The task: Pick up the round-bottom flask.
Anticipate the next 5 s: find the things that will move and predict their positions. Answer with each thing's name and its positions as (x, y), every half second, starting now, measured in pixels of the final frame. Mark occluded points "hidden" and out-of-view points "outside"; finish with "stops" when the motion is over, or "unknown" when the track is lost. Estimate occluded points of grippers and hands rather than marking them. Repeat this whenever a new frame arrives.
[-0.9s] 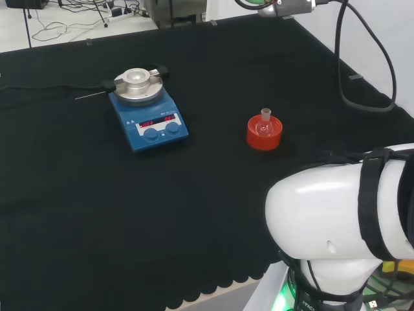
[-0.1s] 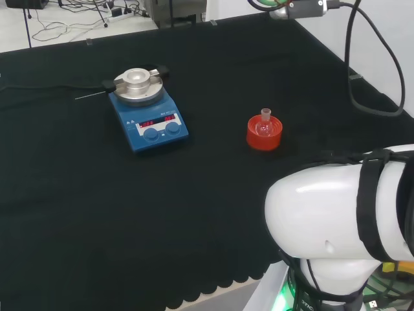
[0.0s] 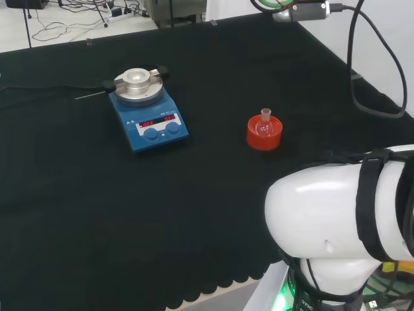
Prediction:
robot's hand: outside outside (263, 9) (259, 30) (259, 57) (260, 83) (263, 98) (265, 97) (273, 101) (265, 113) (267, 113)

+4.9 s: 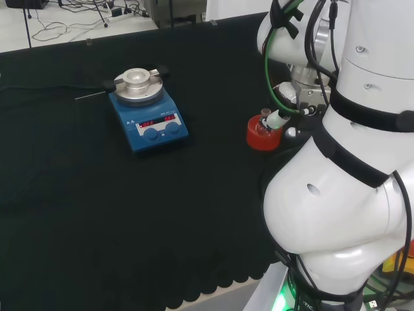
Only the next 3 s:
small glass round-bottom flask: (265, 124) (265, 124) (265, 124) (265, 124) (264, 125) (265, 122) (265, 108)
robot's hand: (267, 113) (267, 112) (265, 114) (264, 117) (265, 118) (267, 116) (267, 105)

